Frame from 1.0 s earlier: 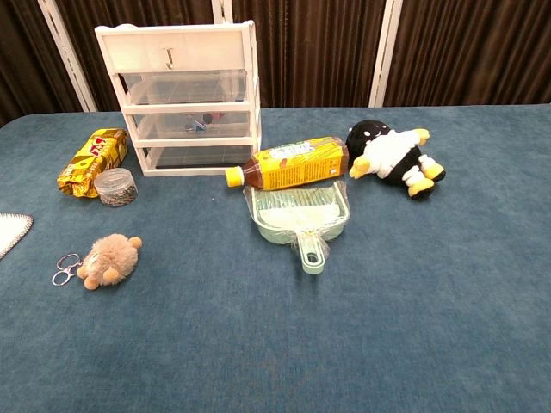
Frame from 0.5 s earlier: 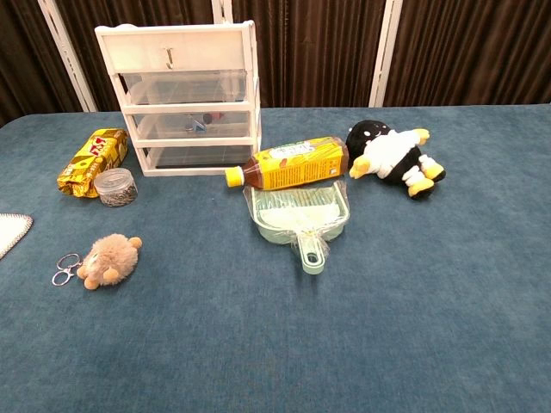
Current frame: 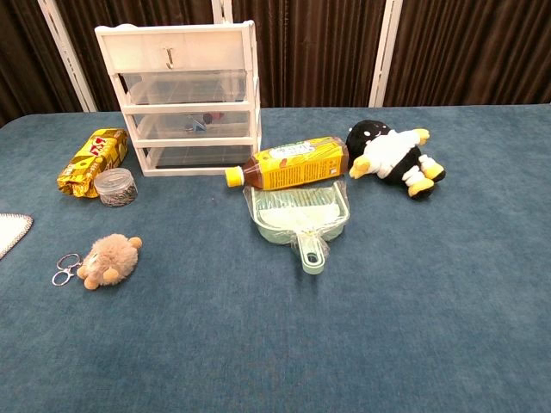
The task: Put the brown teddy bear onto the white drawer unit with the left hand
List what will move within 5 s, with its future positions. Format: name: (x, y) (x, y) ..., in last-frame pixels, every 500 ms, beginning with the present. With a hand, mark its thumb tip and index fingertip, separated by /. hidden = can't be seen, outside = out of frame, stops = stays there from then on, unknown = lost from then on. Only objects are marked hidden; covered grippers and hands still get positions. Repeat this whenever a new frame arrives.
brown teddy bear keychain: (108, 262) (108, 262) (108, 262) (108, 262) (108, 262) (108, 262) (108, 262) (108, 262) (102, 260) (95, 257) (148, 158)
left robot hand: outside outside (2, 230)/(1, 214) (21, 244)/(20, 231) (44, 259)/(44, 249) (54, 277)/(55, 266) (59, 272)/(59, 262) (65, 275)/(63, 268) (62, 273)/(56, 267) (73, 226)/(68, 222) (120, 137)/(117, 130)

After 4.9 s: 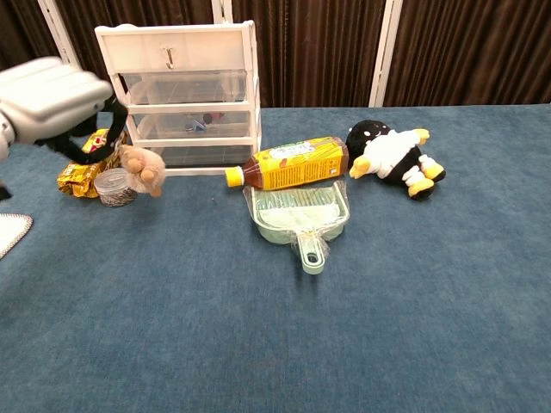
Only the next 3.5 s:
brown teddy bear keychain: (142, 169) (173, 118) (185, 114) (180, 112) (182, 113) (179, 121) (179, 125) (181, 126)
left robot hand: (113, 149)/(109, 141) (149, 91)/(146, 86) (175, 75)/(171, 70) (174, 72)/(170, 66) (171, 77)/(168, 70) (171, 84)/(182, 65) (168, 78)/(186, 50) (92, 101)/(105, 42)

